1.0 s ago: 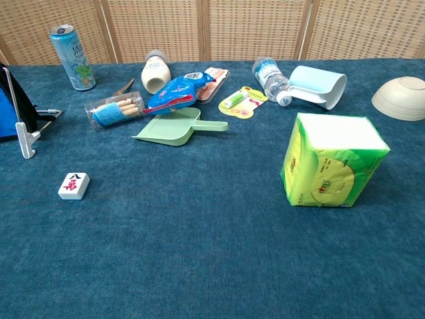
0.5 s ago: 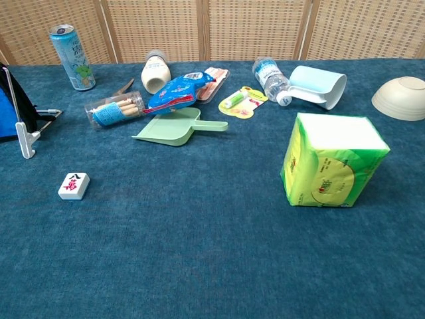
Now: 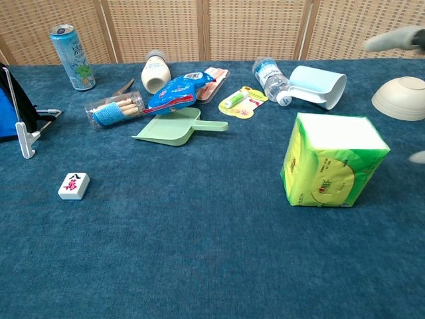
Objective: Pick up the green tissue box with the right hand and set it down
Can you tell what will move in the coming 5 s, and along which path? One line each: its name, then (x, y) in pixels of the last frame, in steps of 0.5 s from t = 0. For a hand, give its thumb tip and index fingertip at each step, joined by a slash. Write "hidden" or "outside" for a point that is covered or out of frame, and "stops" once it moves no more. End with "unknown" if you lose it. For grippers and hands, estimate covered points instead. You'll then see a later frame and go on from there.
green tissue pack: (331, 159) (331, 159) (331, 159) (330, 162) (286, 142) (266, 144) (280, 148) (300, 156) (302, 157) (302, 158) (292, 150)
right robot hand: (410, 158)/(366, 46) (339, 179)/(287, 86) (318, 178)/(278, 116) (309, 172)/(291, 138) (272, 151)/(265, 123) (270, 153)/(255, 111) (314, 171)/(267, 87) (332, 184)/(268, 99) (302, 174)/(238, 99) (283, 171)/(232, 117) (273, 152)/(243, 124)

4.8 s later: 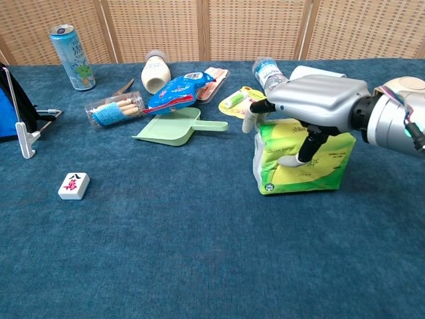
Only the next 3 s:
green tissue pack: (302, 156) (273, 138) (276, 129) (292, 133) (314, 145) (323, 151) (323, 152)
right robot hand: (279, 161)/(246, 130) (262, 136)/(236, 113) (273, 118)/(259, 88) (294, 120)/(284, 79) (322, 137)/(311, 74) (348, 146)/(333, 56) (363, 147)/(345, 43)

